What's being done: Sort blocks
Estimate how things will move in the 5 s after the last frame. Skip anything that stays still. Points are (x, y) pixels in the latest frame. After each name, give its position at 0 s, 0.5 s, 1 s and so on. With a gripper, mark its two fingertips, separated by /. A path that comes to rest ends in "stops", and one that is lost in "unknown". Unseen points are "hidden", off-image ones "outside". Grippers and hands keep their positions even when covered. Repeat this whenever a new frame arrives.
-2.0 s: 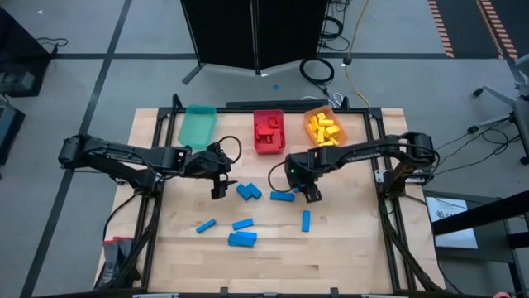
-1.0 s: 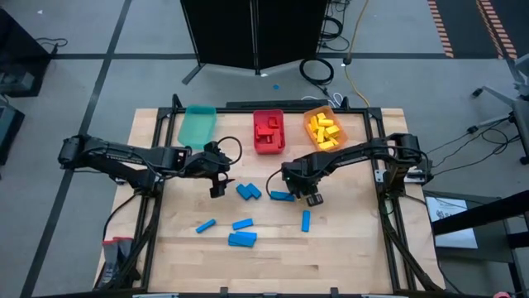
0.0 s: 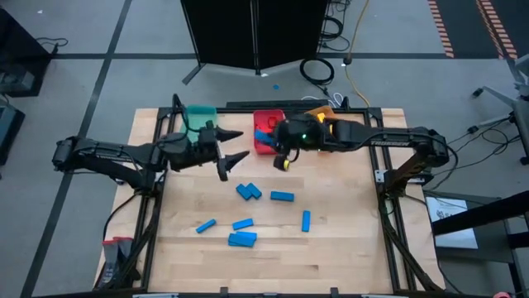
blue block: (264, 137) (257, 136) (251, 136) (246, 137) (245, 139) (241, 135) (238, 131) (227, 121) hidden hidden (207, 137)
robot's left gripper: (243, 134)/(249, 152) (242, 129)/(247, 145) (242, 125)/(247, 139) (244, 128)/(247, 144) (244, 128)/(246, 143) (245, 134)/(246, 141) (245, 134)/(246, 141) (229, 116)/(233, 122) (193, 113)/(200, 115) (196, 123)/(202, 125) (198, 124)/(208, 131)
robot's right gripper: (264, 144)/(266, 139) (256, 138)/(257, 133) (248, 137)/(249, 131) (243, 142)/(244, 136) (243, 143)/(243, 138) (243, 145)/(243, 139) (242, 146)/(244, 137) (253, 143)/(260, 123) (266, 142)/(272, 123) (267, 147)/(273, 129) (271, 158)/(275, 141)

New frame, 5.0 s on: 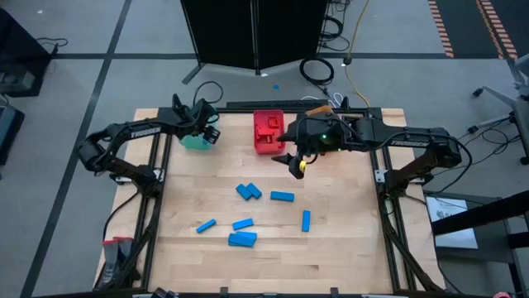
long blue block: (282, 196) (282, 196) (282, 196) (282, 196) (271, 165) (260, 134) (256, 127) stops
robot's left gripper: (198, 124)/(208, 131) (202, 110)/(214, 118) (188, 105)/(199, 113) (188, 107)/(199, 115) (195, 106)/(203, 115) (220, 107)/(221, 121) (243, 117)/(242, 133) (254, 118)/(252, 133) (254, 117)/(252, 129) (254, 121)/(252, 128) (254, 115)/(254, 129)
robot's right gripper: (271, 158)/(275, 141) (281, 196)/(282, 180) (283, 208)/(284, 193) (284, 203)/(284, 198) (273, 179)/(274, 173) (257, 135)/(260, 129) (254, 131)/(256, 125) (253, 132)/(255, 126) (252, 136)/(254, 130) stops

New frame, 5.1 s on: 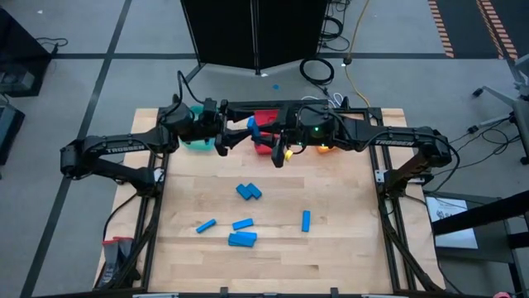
long blue block: (255, 130) (253, 137) (252, 136) (252, 136) (252, 136) (252, 135) (239, 114) (200, 119) (197, 125) hidden (197, 123)
robot's left gripper: (254, 113)/(254, 129) (255, 119)/(249, 139) (259, 122)/(253, 143) (257, 124)/(252, 140) (256, 128)/(254, 136) (256, 127)/(254, 134) (242, 107)/(243, 113) (194, 107)/(201, 109) (197, 119)/(209, 123) (210, 116)/(219, 123) (200, 113)/(209, 118)
robot's right gripper: (252, 139)/(253, 133) (251, 142)/(252, 136) (250, 142)/(251, 136) (250, 142)/(251, 136) (250, 142)/(251, 136) (250, 144)/(252, 134) (261, 152)/(266, 133) (270, 157)/(275, 139) (270, 157)/(276, 139) (295, 211)/(295, 192) (298, 211)/(314, 201)

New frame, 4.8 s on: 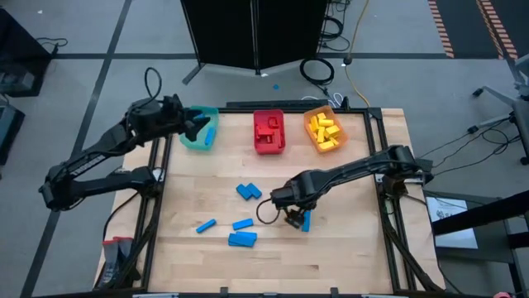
blue cylinder block: (306, 220) (306, 220) (306, 220) (291, 199) (277, 178) (258, 150) (249, 136) (247, 139) (243, 140) stops
robot's left gripper: (201, 112)/(210, 119) (201, 113)/(209, 119) (202, 113)/(210, 119) (202, 114)/(210, 119) (205, 115)/(212, 122) (216, 113)/(216, 122) (232, 115)/(227, 125) (243, 125)/(238, 135) stops
robot's right gripper: (302, 216)/(312, 200) (296, 213)/(313, 206) (297, 225)/(312, 220) (302, 222)/(306, 221) (283, 201)/(287, 199) (256, 146)/(259, 144) (247, 140)/(249, 136) (244, 143)/(247, 139) (241, 141)/(244, 138) (237, 143)/(240, 139) (237, 141)/(239, 138)

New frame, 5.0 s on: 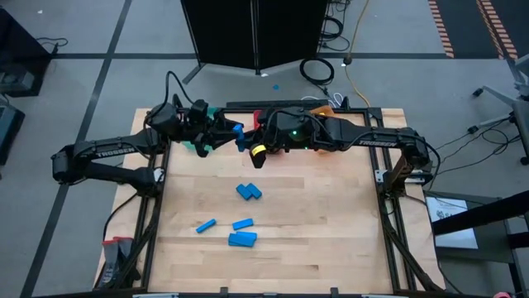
blue cylinder block: (240, 138) (240, 138) (240, 137) hidden (199, 125) (201, 133) (198, 135) hidden (198, 135) stops
robot's left gripper: (243, 126)/(239, 134) (242, 128)/(240, 133) (242, 126)/(240, 130) (222, 115)/(226, 118) (195, 112)/(200, 113) (200, 126)/(206, 127) (203, 122)/(215, 128) (230, 152)/(229, 168) (236, 175)/(231, 191) (244, 184)/(238, 200) (243, 187)/(240, 197)
robot's right gripper: (237, 141)/(239, 138) (237, 141)/(239, 137) (235, 143)/(242, 133) (268, 152)/(279, 138) (278, 156)/(289, 141) (284, 159)/(295, 143) (286, 160)/(296, 145) (298, 177)/(307, 160) (297, 188)/(305, 171) stops

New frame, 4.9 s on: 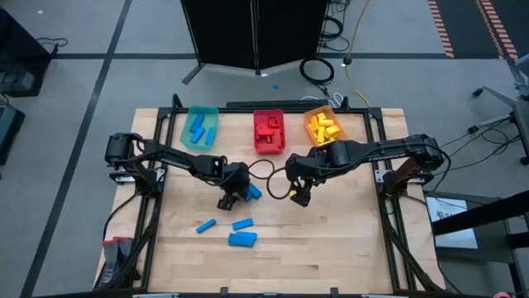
short blue block: (246, 193) (249, 192) (242, 158) hidden hidden hidden (206, 127) stops
short blue block: (254, 190) (256, 188) (256, 185) (256, 184) (256, 184) (256, 184) (256, 184) (253, 179) (240, 152) (226, 126) (218, 111)
robot's left gripper: (242, 187)/(239, 198) (242, 188)/(241, 195) (241, 166)/(241, 173) (194, 119)/(201, 122) (195, 128)/(201, 130) (192, 125)/(206, 130) (191, 117)/(205, 122) (189, 115)/(203, 121) (196, 117)/(208, 122) (208, 101)/(214, 107) (206, 97)/(201, 113)
robot's right gripper: (294, 191)/(303, 174) (294, 191)/(302, 174) (295, 191)/(303, 173) (295, 191)/(302, 173) (294, 191)/(302, 173) (280, 183)/(290, 166) (259, 188)/(266, 172) (258, 189)/(266, 176) (255, 184)/(257, 180) (227, 138)/(230, 133) (221, 112)/(224, 106)

